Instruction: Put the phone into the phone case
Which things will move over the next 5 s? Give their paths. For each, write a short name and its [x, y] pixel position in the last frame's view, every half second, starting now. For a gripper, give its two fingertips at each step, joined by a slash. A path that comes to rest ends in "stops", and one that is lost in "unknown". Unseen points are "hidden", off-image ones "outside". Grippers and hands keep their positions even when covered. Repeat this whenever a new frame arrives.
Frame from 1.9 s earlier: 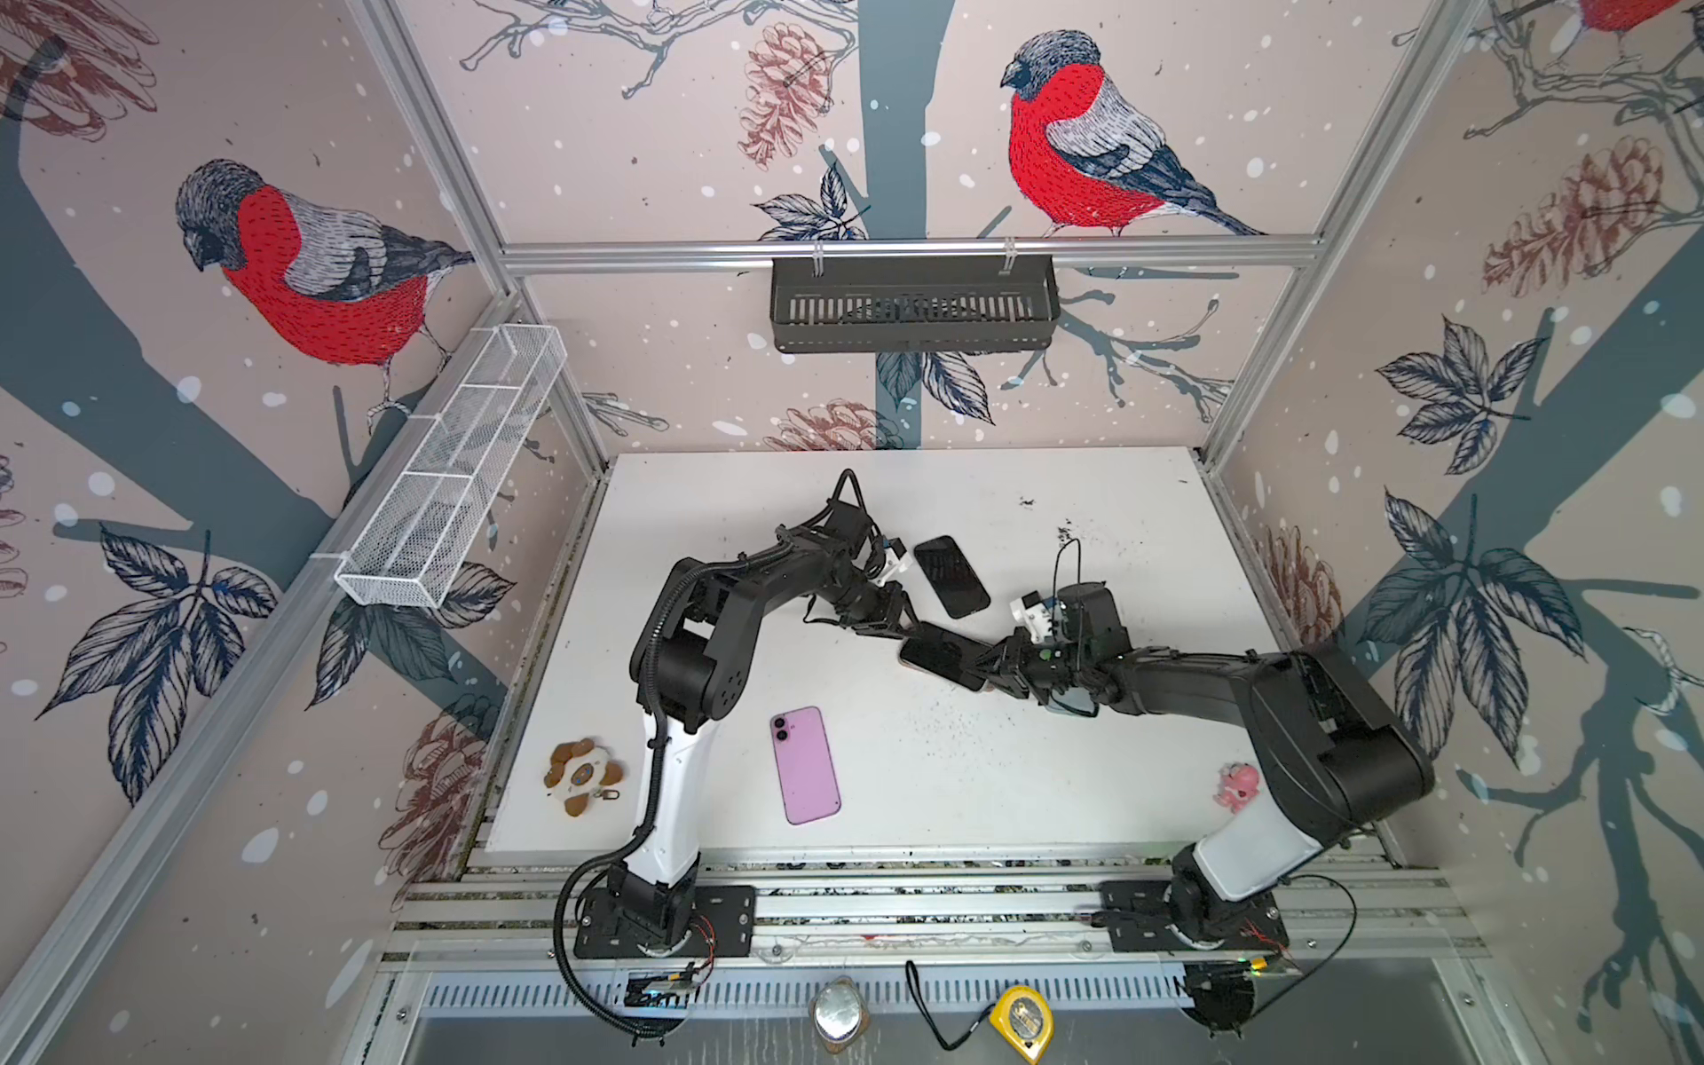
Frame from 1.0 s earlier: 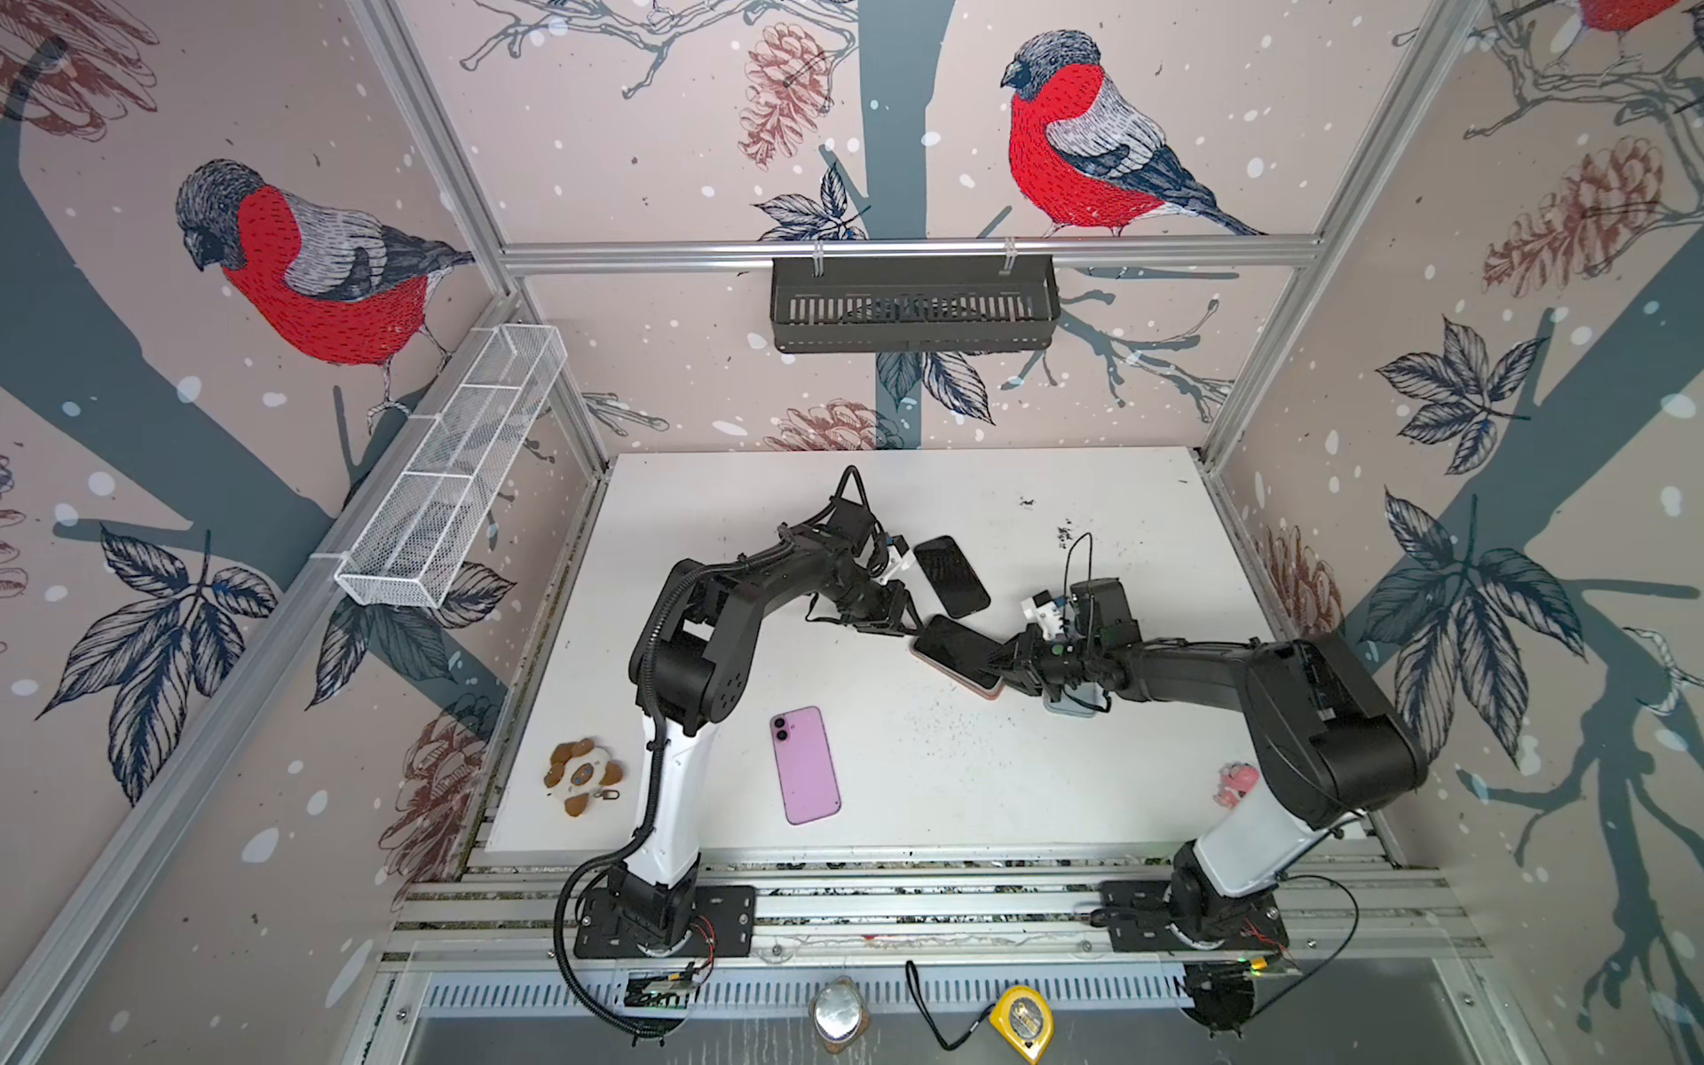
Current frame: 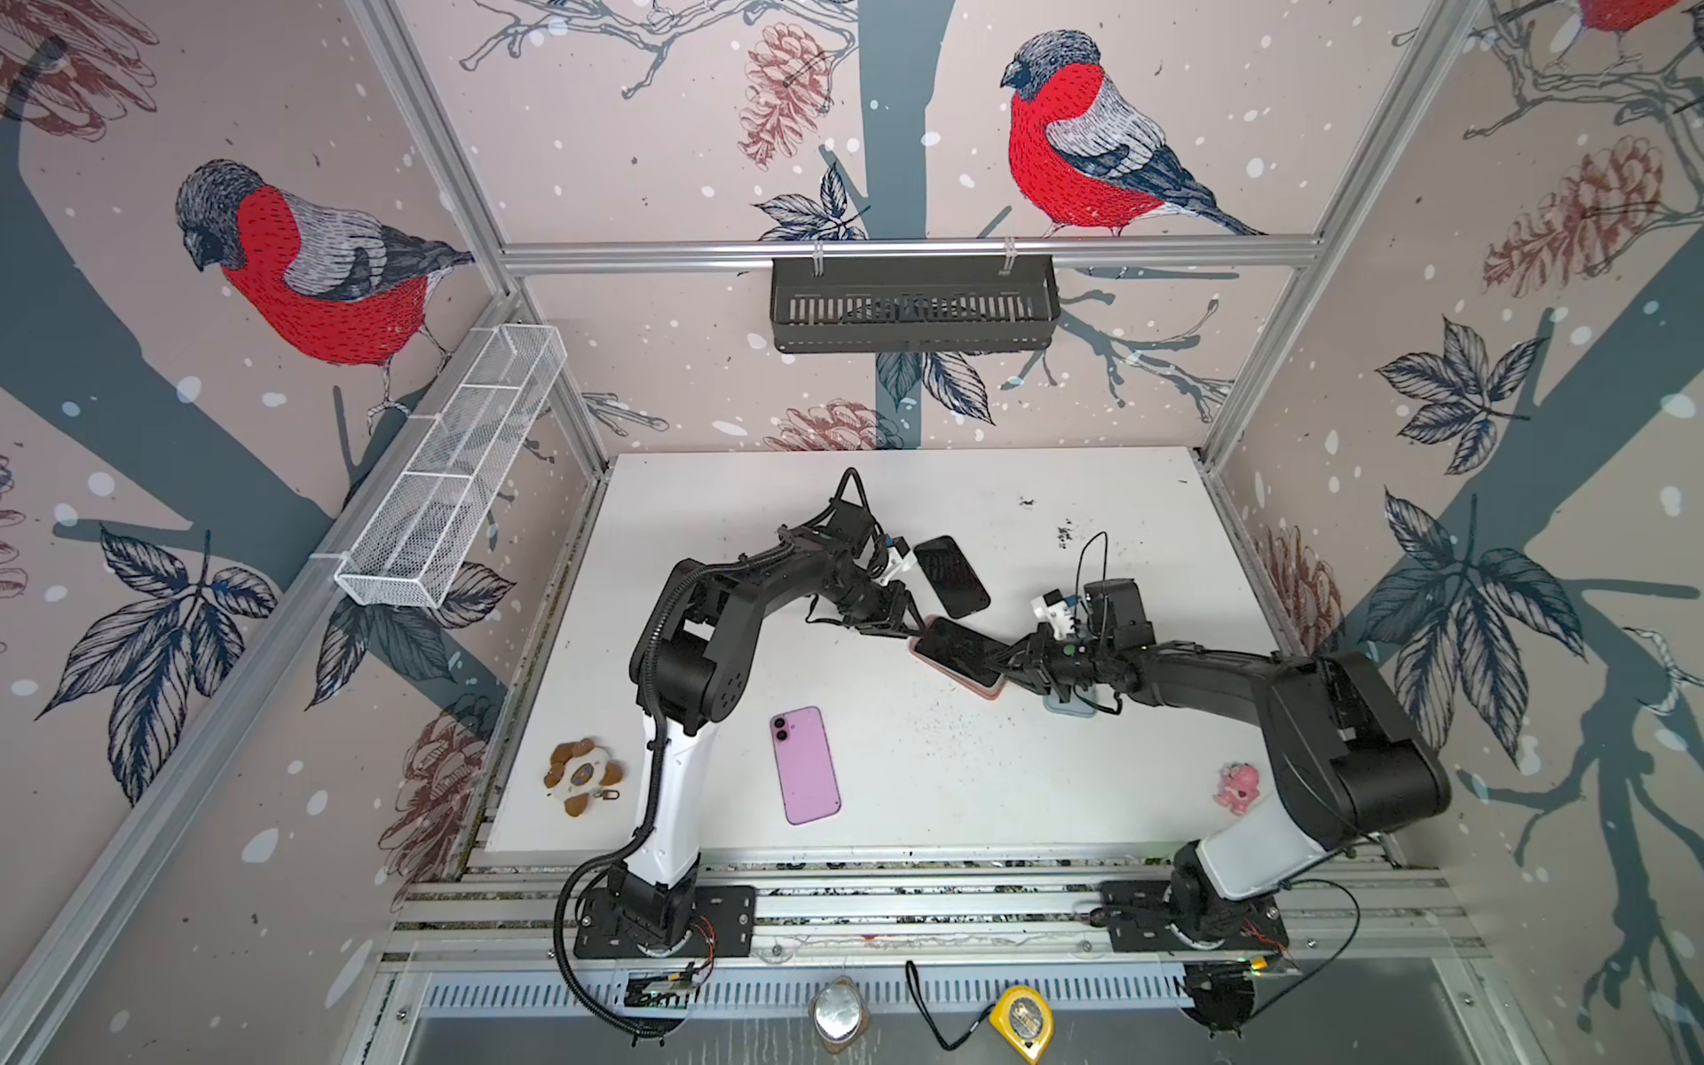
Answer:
robot's right gripper: [989, 665]/[992, 669] [984, 677]/[986, 681] [968, 690]/[973, 697] [987, 674]/[1003, 684] [1009, 651]/[1042, 656] [1005, 655]/[1039, 661] [987, 678]/[1012, 685] [992, 670]/[1013, 676] [999, 687]/[1022, 692] [993, 685]/[1014, 690] [989, 665]/[1010, 671]

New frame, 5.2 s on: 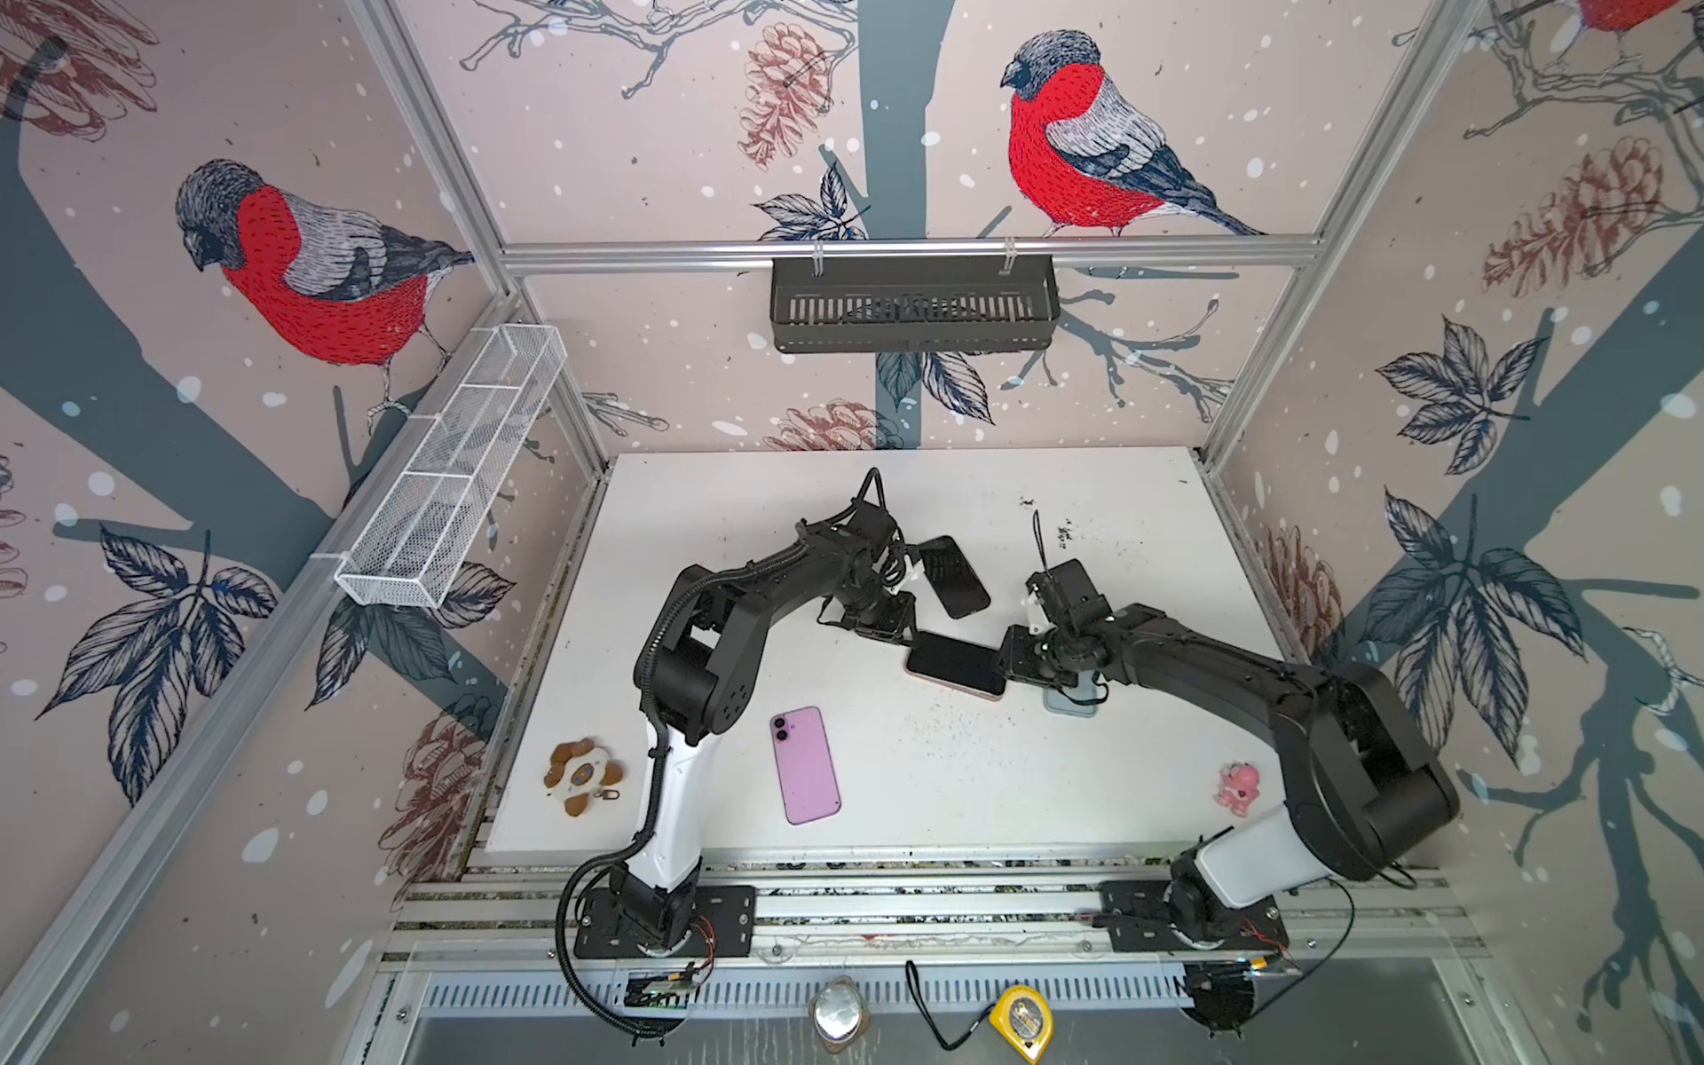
robot's left gripper: [904, 641]/[918, 644] [908, 654]/[919, 657] [910, 654]/[918, 657] [910, 654]/[918, 656] [910, 654]/[918, 656] [901, 640]/[911, 643] [955, 673]/[964, 681] [943, 701]/[948, 706] [916, 641]/[924, 646] [900, 639]/[912, 644] [899, 646]/[911, 651]

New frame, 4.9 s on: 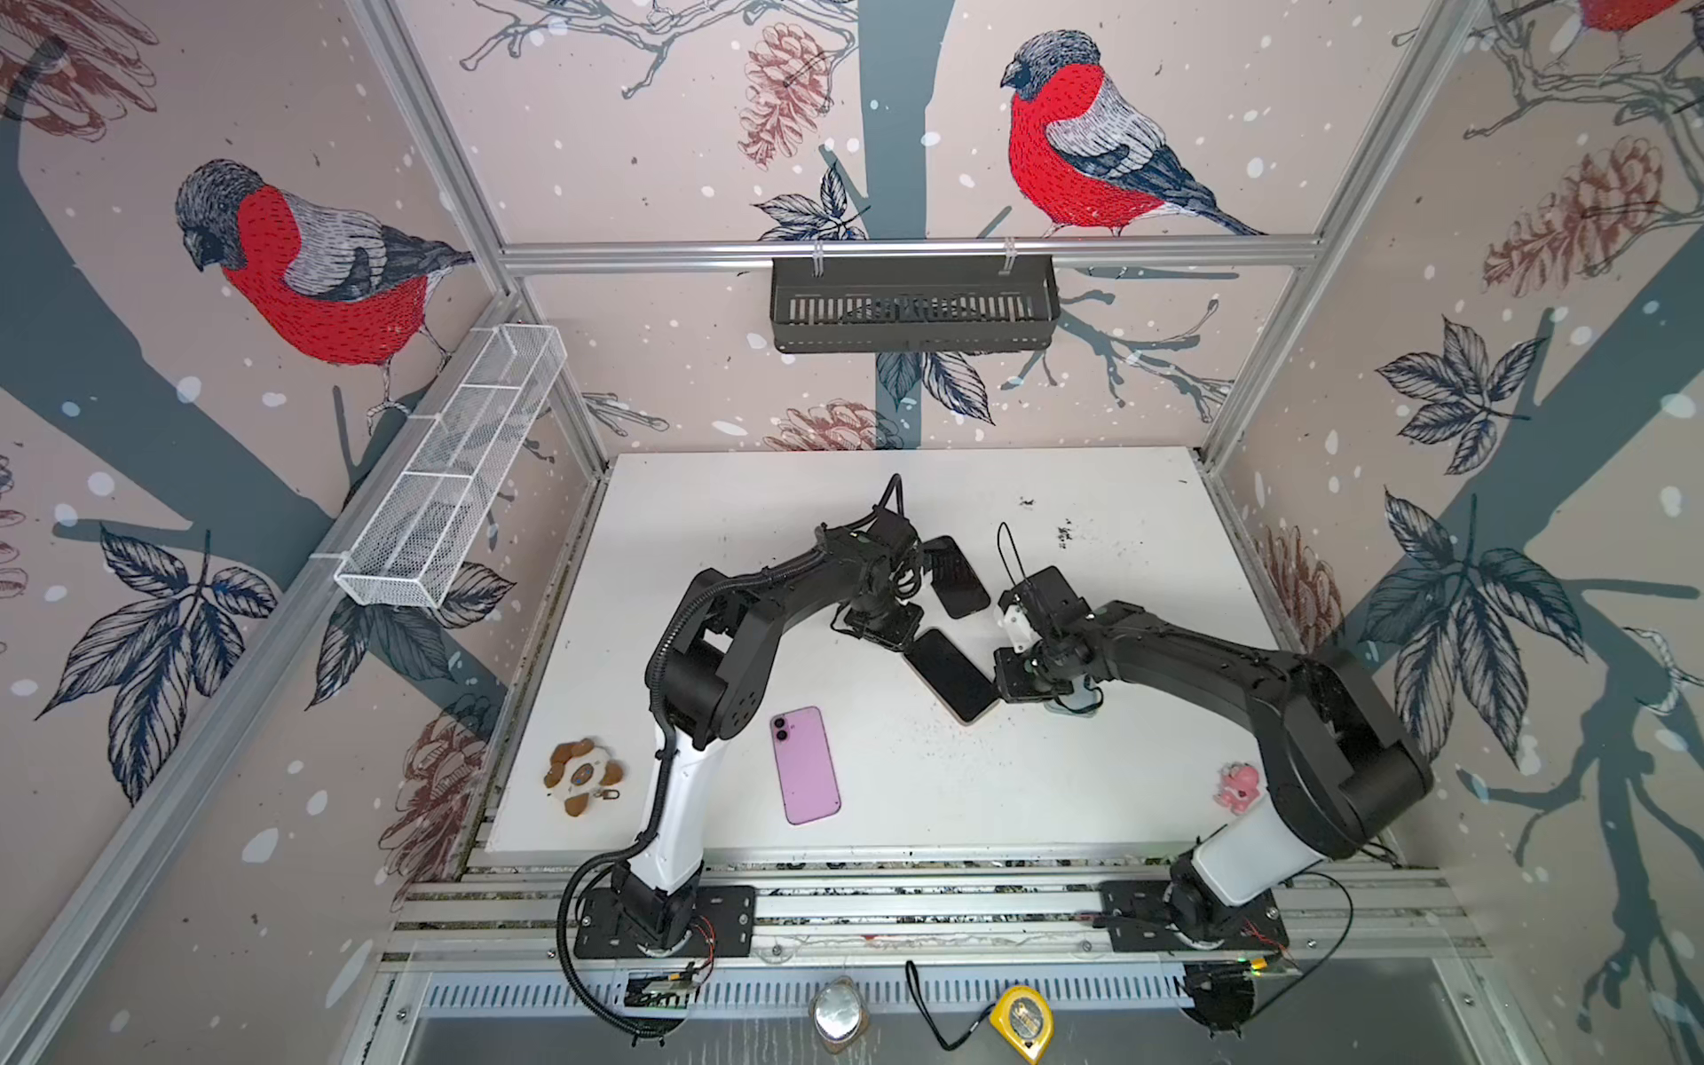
robot's left gripper: [899, 645]/[910, 650] [900, 647]/[911, 652] [901, 647]/[911, 652] [896, 642]/[906, 646] [870, 582]/[884, 586] [867, 571]/[881, 575] [860, 560]/[875, 563] [866, 560]/[879, 563] stops
robot's right gripper: [992, 692]/[1002, 692] [991, 697]/[999, 695] [991, 701]/[997, 699] [983, 674]/[995, 670] [960, 708]/[982, 695] [947, 704]/[973, 689] [917, 660]/[943, 646] [925, 675]/[971, 648] [949, 714]/[1002, 680] [947, 726]/[1000, 692] [949, 725]/[1000, 696]

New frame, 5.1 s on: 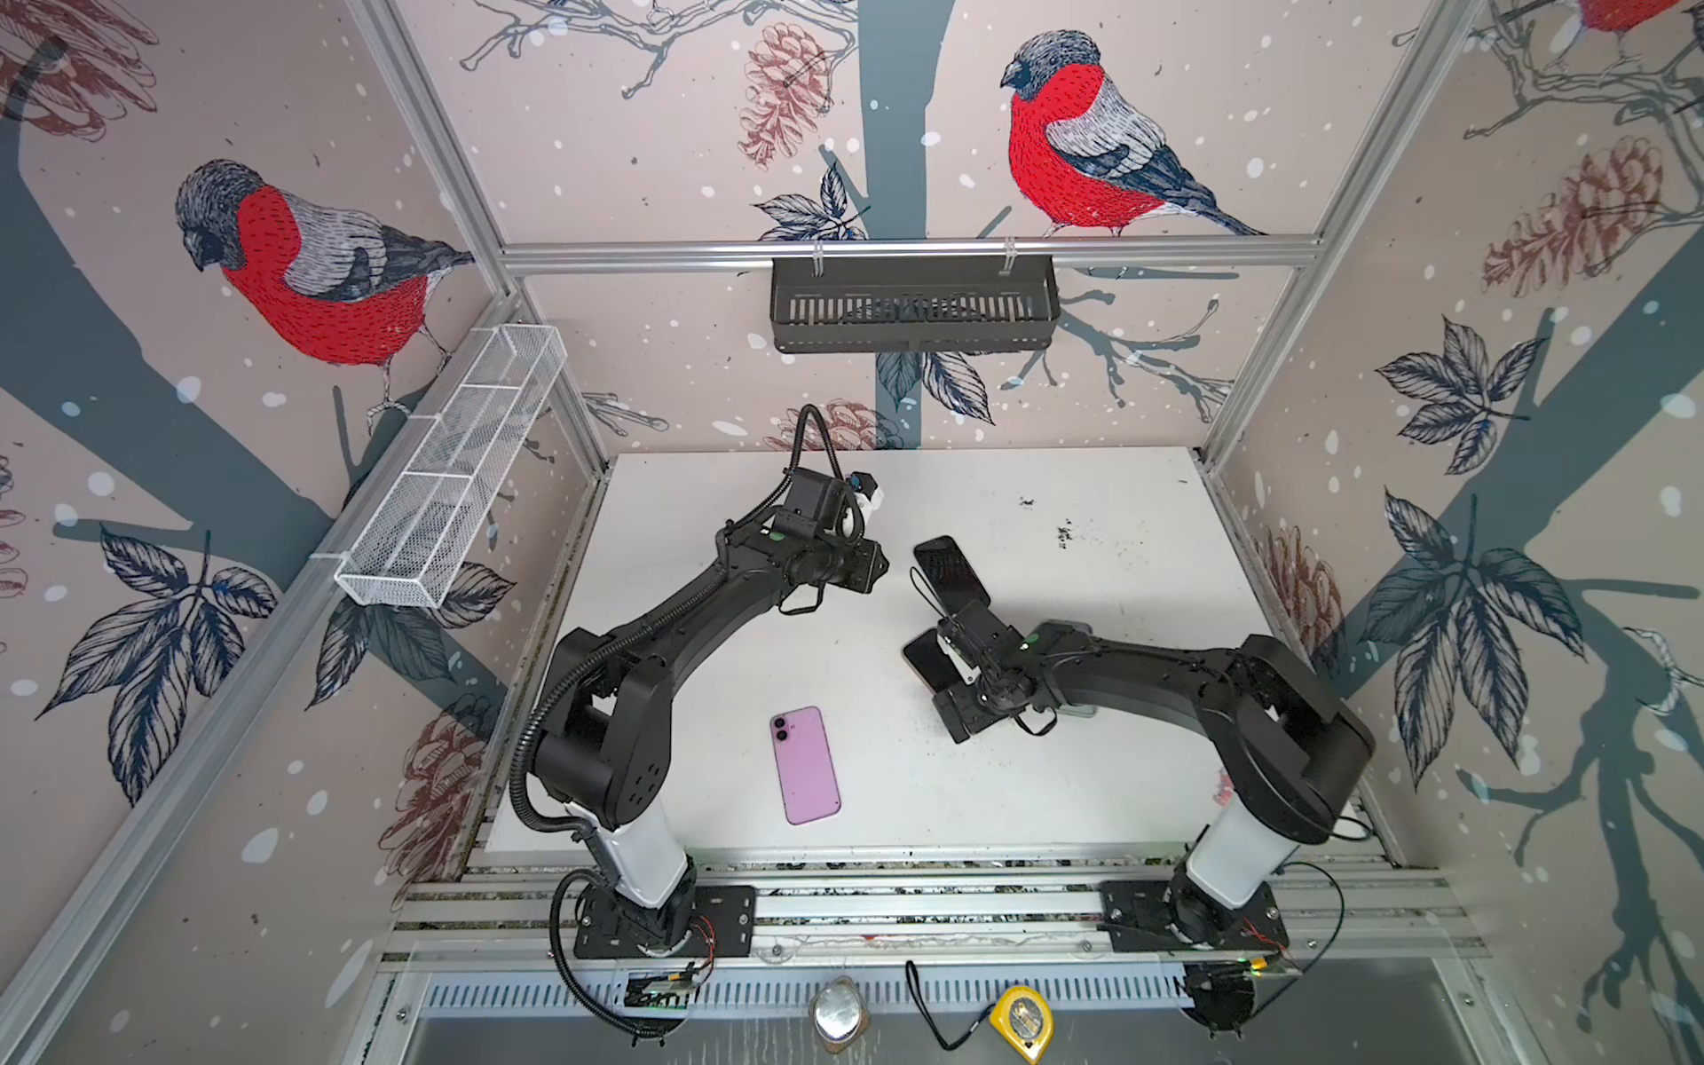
black phone: [950, 676] [945, 674] [905, 620] [898, 606] stops
salmon pink phone case: [950, 679] [945, 676] [905, 623] [898, 608] stops
light blue phone case: [1070, 671] [1070, 671] [1070, 671] [1070, 671] [1070, 670] [1066, 666] [1062, 664] [1059, 664] [1052, 662] [978, 686] [922, 709]
robot's left gripper: [874, 563]/[888, 567] [873, 561]/[887, 565] [848, 545]/[862, 547] [817, 533]/[831, 533] stops
robot's right gripper: [947, 722]/[997, 694] [935, 702]/[978, 681] [897, 645]/[940, 631] [873, 620]/[923, 605] [1037, 628]/[1088, 632] [1083, 671]/[1104, 677] [1080, 668]/[1081, 668] [1067, 662]/[1081, 664] [1074, 671]/[1081, 672] [1004, 663]/[1005, 662] [937, 698]/[957, 680]

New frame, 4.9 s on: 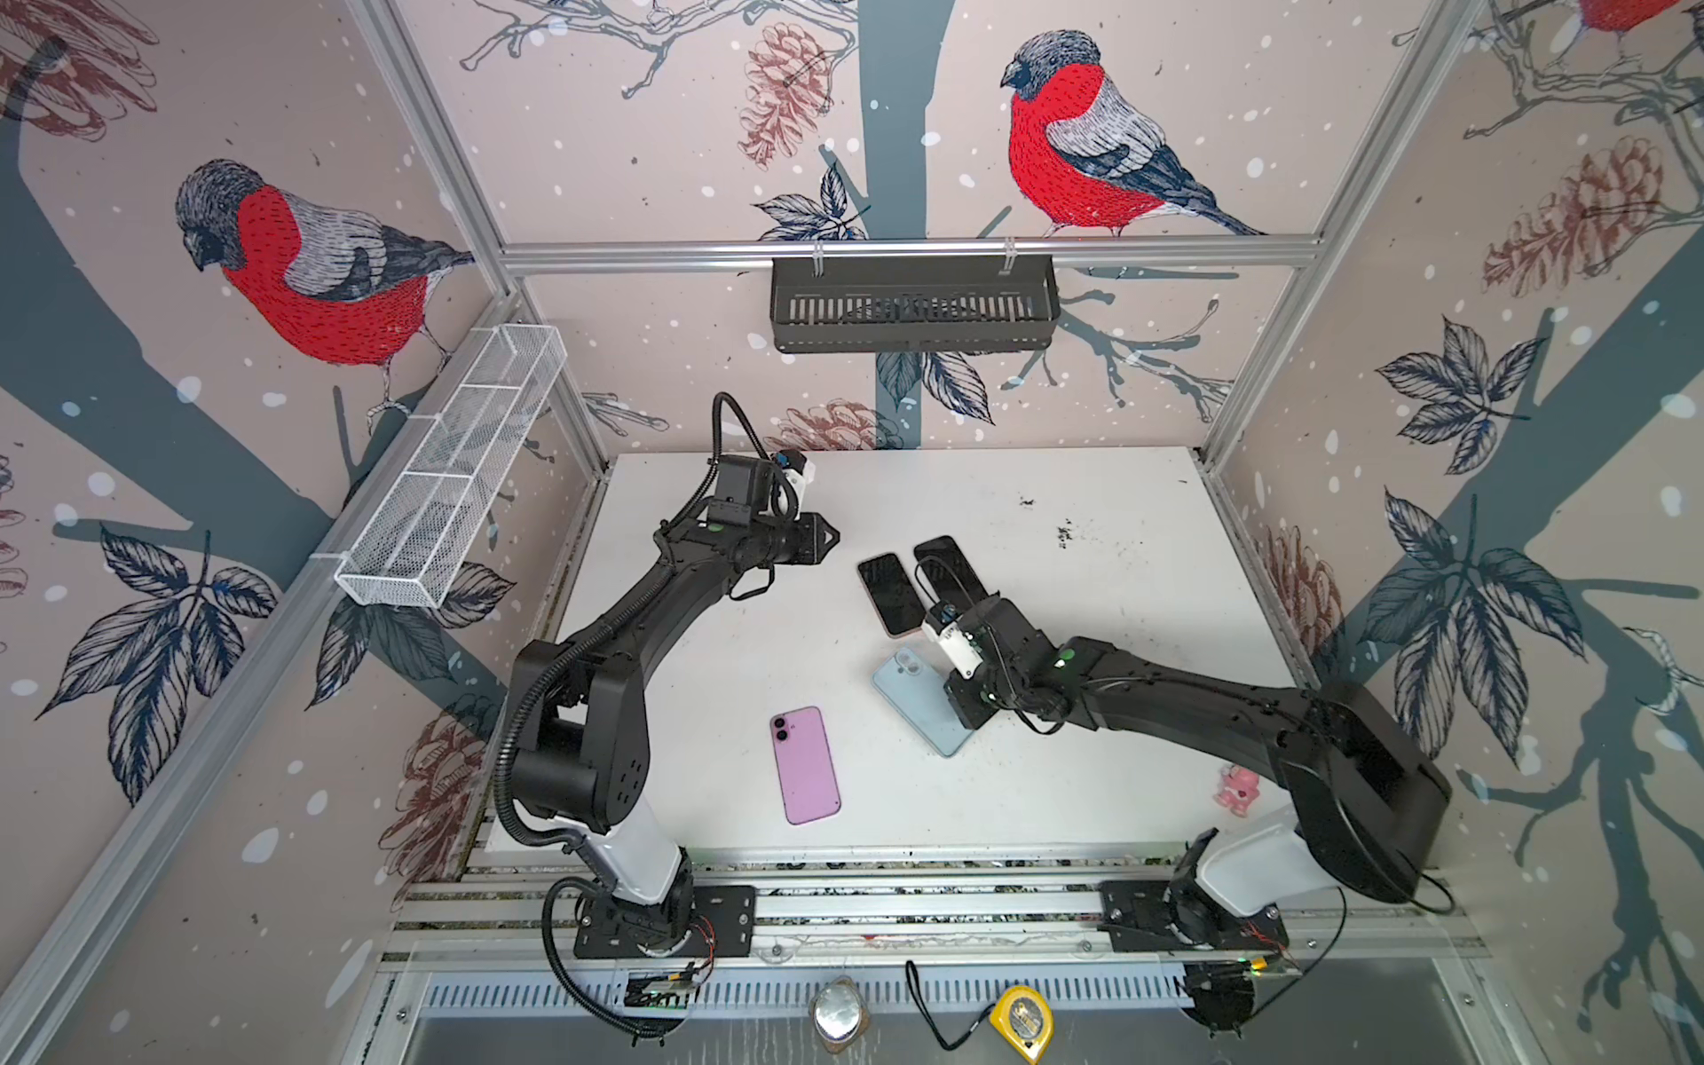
purple phone: [804, 764] [804, 764] [804, 764] [804, 764] [807, 764] [813, 761] [816, 761] [825, 758] [842, 756] stops
robot's right gripper: [949, 687]/[950, 686] [857, 733]/[899, 690] [794, 796]/[848, 752] [768, 786]/[829, 747] [785, 774]/[843, 741] [792, 773]/[849, 736] [793, 782]/[850, 742] [810, 778]/[856, 750] [822, 751]/[870, 724] [842, 744]/[890, 711] [813, 793]/[865, 747]

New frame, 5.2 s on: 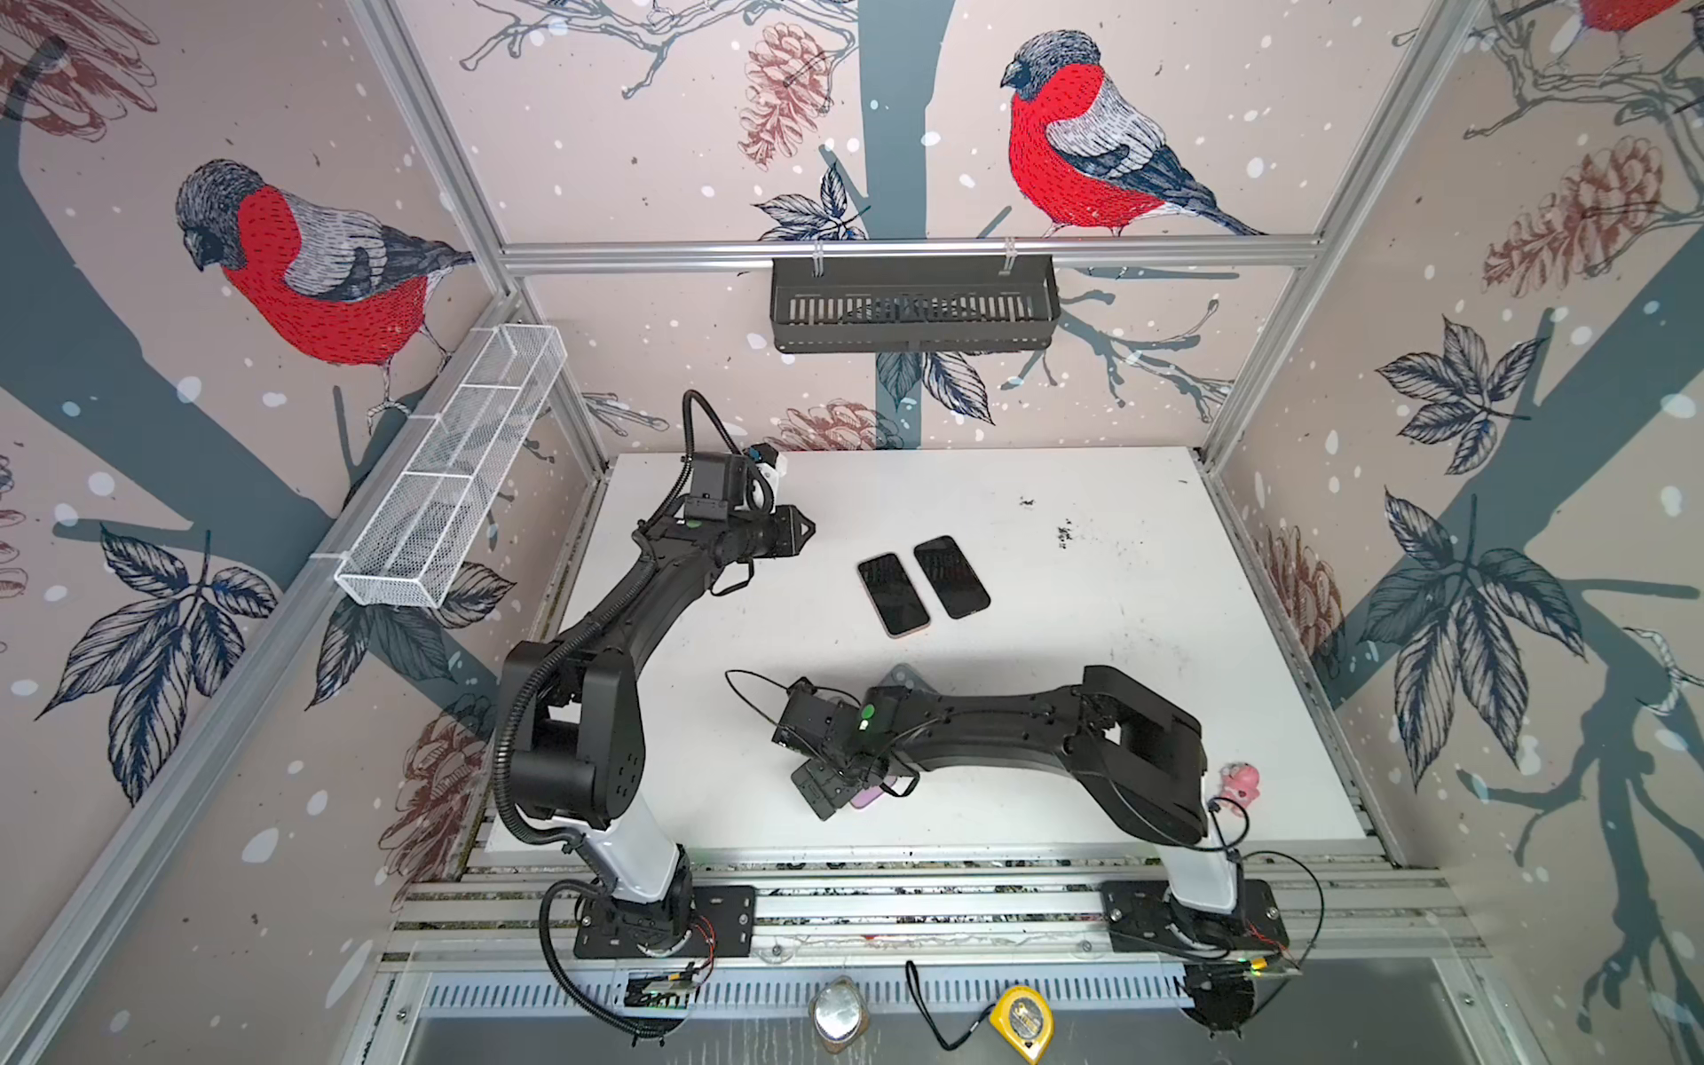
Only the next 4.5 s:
purple phone: [844, 756] [847, 753] [852, 754] [857, 747] [884, 710] [924, 704] stops
robot's right gripper: [816, 789]/[869, 742] [824, 782]/[878, 735] [835, 782]/[883, 743] [835, 779]/[875, 747] [882, 715]/[924, 691] [914, 714]/[958, 695] [886, 703]/[948, 677] [929, 651]/[990, 646] [888, 662]/[947, 657] [888, 705]/[951, 700]

